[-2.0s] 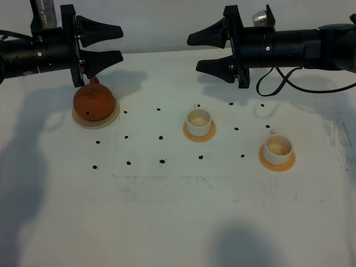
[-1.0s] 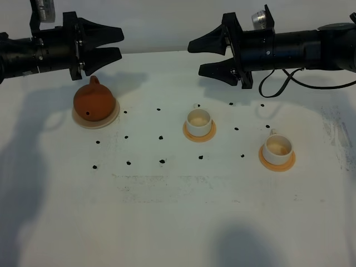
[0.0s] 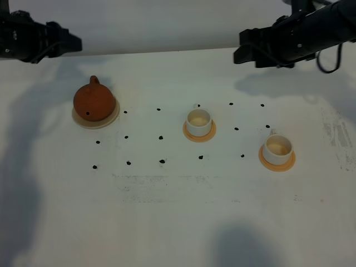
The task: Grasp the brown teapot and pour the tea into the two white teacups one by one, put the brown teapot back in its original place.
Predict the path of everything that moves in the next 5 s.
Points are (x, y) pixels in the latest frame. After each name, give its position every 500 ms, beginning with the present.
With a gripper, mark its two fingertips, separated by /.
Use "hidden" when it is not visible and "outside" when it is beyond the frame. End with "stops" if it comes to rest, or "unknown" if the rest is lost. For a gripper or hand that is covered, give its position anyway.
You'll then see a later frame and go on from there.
left gripper: (82, 46)/(71, 48) (52, 62)/(39, 66) (48, 57)/(44, 65) (52, 61)/(48, 69) (59, 64)/(53, 71) (77, 57)/(65, 62) (82, 54)/(71, 59) (87, 59)/(77, 63) (86, 61)/(76, 65) (88, 65)/(79, 69) (92, 62)/(82, 65)
right gripper: (234, 58)/(254, 62) (264, 53)/(281, 53) (302, 37)/(319, 39) outside outside outside outside outside outside outside outside

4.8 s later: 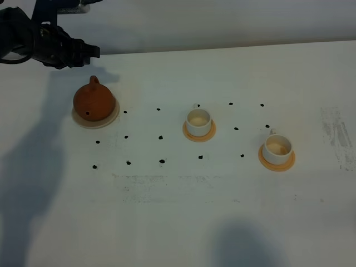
left gripper: (91, 61)/(81, 65) (93, 63)/(84, 67) (96, 65)/(86, 69) (98, 69)/(88, 72) (100, 73)/(90, 76) (102, 77)/(92, 80) (100, 78)/(89, 81) (97, 79)/(84, 81) (91, 81)/(80, 82) (86, 82)/(75, 83) (81, 83)/(70, 83)

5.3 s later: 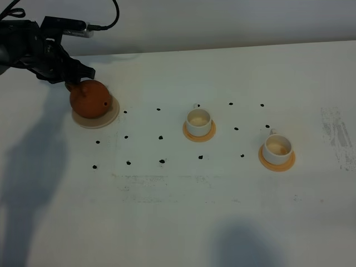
left gripper: (78, 83)/(66, 83) (75, 84)/(61, 84) (69, 89)/(53, 88) (68, 90)/(51, 90) (68, 86)/(50, 86) (62, 85)/(44, 85) (60, 90)/(42, 90) (63, 95)/(46, 97) (66, 100)/(50, 104) (67, 105)/(51, 109) (65, 112)/(49, 116)

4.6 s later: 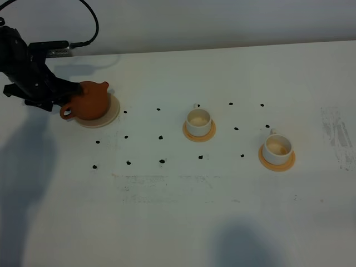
left gripper: (67, 106)/(51, 111) (65, 114)/(48, 118) (63, 120)/(46, 121) (66, 121)/(49, 122) (70, 122)/(52, 123) (73, 124)/(56, 127) (68, 125)/(50, 129) (60, 117)/(40, 118) (67, 104)/(47, 103) (75, 109)/(55, 107) (82, 115)/(62, 112)

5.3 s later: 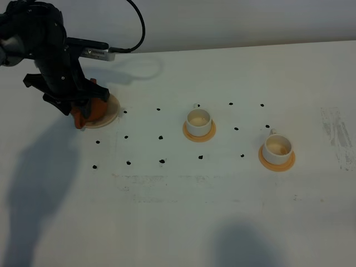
brown teapot: (88, 102) (88, 102) (88, 102) (88, 102) (88, 102) (88, 102) (88, 102) (90, 96) (92, 89) (113, 81) (138, 73)
left gripper: (87, 118)/(67, 115) (88, 120)/(68, 117) (87, 120)/(67, 117) (88, 120)/(68, 117) (88, 119)/(68, 116) (88, 121)/(68, 118) (83, 123)/(74, 121) (80, 115)/(74, 113) (78, 106)/(73, 103) (98, 95)/(93, 93) (121, 84)/(118, 83)

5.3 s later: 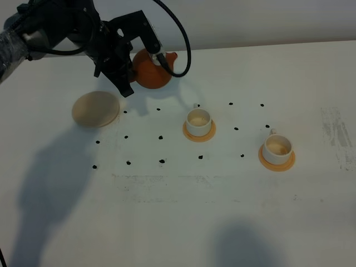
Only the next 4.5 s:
brown teapot: (152, 69) (160, 75) (166, 82) (168, 89) (171, 94) (173, 97) (174, 97) (176, 97) stops
left gripper: (135, 77)/(131, 77) (141, 80)/(137, 80) (145, 83)/(141, 83) (148, 88)/(144, 88) (151, 90)/(147, 90) (154, 91)/(150, 91) (155, 88)/(151, 88) (157, 87)/(153, 87) (158, 86)/(154, 86) (158, 84)/(154, 84)

